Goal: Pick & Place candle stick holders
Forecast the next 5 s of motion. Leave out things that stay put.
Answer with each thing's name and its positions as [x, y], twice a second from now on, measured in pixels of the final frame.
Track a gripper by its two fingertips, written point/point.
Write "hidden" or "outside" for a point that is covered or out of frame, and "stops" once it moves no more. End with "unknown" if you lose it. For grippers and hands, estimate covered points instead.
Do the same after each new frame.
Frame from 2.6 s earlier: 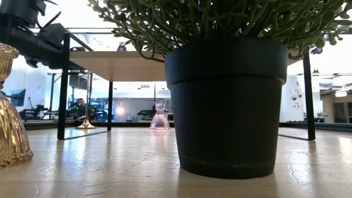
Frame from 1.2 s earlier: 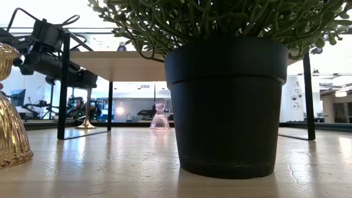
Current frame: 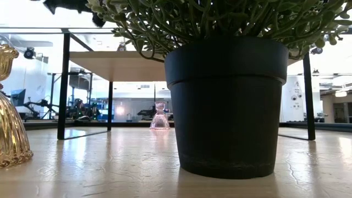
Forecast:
slim gold metal candlestick holder: [124, 18] [127, 14] [126, 24] [125, 38] [124, 42] stops
robot's left gripper: [121, 7]/[121, 7] outside outside [126, 16]/[125, 15] [126, 17]/[126, 16] [127, 18]/[126, 16] [128, 20]/[126, 16] [128, 21]/[125, 16] [109, 20]/[105, 13] [59, 23]/[53, 8] [49, 41]/[43, 25]

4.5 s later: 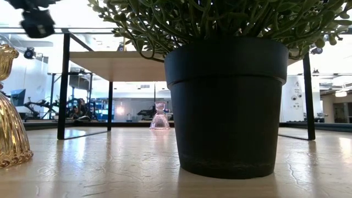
robot's left gripper: [57, 23]/[50, 9] [50, 43]/[44, 28] [45, 51]/[36, 35] outside outside outside outside outside outside outside [13, 107]/[13, 104]

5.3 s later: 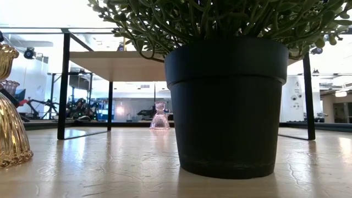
pink glass candlestick holder: [7, 107] hidden hidden hidden hidden hidden hidden [143, 20] [150, 29] [154, 35] [156, 41]
robot's left gripper: [17, 105]/[16, 104] [17, 75]/[16, 72] outside outside outside [149, 6]/[155, 1] [140, 23]/[147, 19] [143, 37]/[151, 35] [144, 44]/[152, 42] [147, 46]/[155, 44] [147, 50]/[156, 47]

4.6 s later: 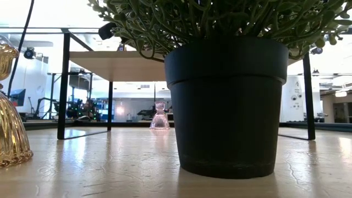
pink glass candlestick holder: [155, 36] [156, 43] stops
robot's left gripper: [148, 47]/[155, 45] [146, 51]/[156, 48] [145, 50]/[157, 48] [146, 51]/[158, 48] [146, 51]/[158, 48] [146, 50]/[158, 48] [145, 47]/[157, 45] [145, 47]/[157, 45] [143, 48]/[159, 44] [142, 46]/[158, 42] [137, 41]/[154, 36]

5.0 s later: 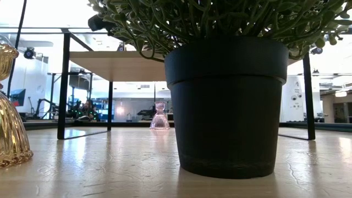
robot's left gripper: [137, 41]/[154, 36] [134, 30]/[150, 22] outside outside [75, 11]/[75, 11] [78, 10]/[78, 10] [77, 11]/[77, 11] [80, 4]/[79, 4] outside stops
robot's right gripper: [277, 30]/[277, 30] [277, 30]/[277, 30] [277, 30]/[277, 30] [277, 30]/[277, 30] [277, 30]/[277, 30] [277, 30]/[277, 30] [277, 30]/[277, 30] [277, 30]/[277, 30] [277, 30]/[277, 30] [276, 29]/[276, 29] [261, 9]/[261, 9]

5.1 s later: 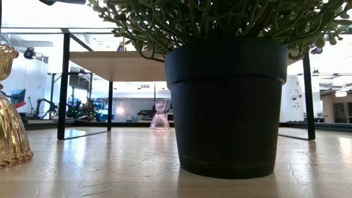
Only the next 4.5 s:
robot's right gripper: [265, 9]/[265, 9] [264, 10]/[264, 10] outside [232, 9]/[232, 9] [215, 33]/[215, 32] [200, 36]/[201, 33] [194, 38]/[196, 35] [198, 30]/[199, 28] [199, 40]/[200, 38] [202, 46]/[203, 44]

